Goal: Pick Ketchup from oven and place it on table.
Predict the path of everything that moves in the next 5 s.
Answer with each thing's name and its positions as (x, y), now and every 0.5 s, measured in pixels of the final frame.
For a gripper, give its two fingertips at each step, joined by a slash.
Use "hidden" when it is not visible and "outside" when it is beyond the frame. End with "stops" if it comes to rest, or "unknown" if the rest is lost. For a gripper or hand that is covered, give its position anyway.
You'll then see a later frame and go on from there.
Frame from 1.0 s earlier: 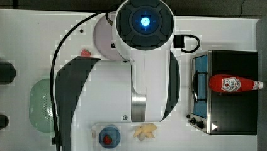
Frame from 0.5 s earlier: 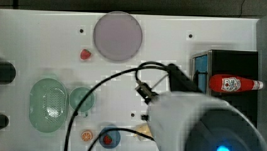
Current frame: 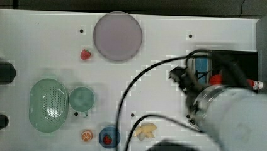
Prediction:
red ketchup bottle: (235, 84) (235, 84) (236, 84) (237, 84) (239, 84) (241, 82) (243, 81) (226, 59) hidden (145, 63) (146, 76)
gripper: (197, 106)/(179, 78) (232, 105)/(224, 79) (248, 100)/(244, 76) (231, 96)/(229, 75) (234, 98)/(235, 79) (238, 93)/(238, 77) (241, 92)/(239, 75) (227, 76)/(221, 56) (168, 67)/(154, 51) (141, 82)/(128, 71) (142, 91)/(131, 82)

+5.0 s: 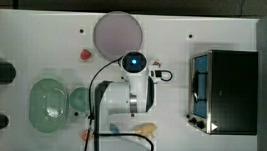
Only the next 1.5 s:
gripper: (143, 91)/(132, 83) (145, 92)/(133, 81) (149, 94)/(136, 82) (159, 68)/(141, 49)

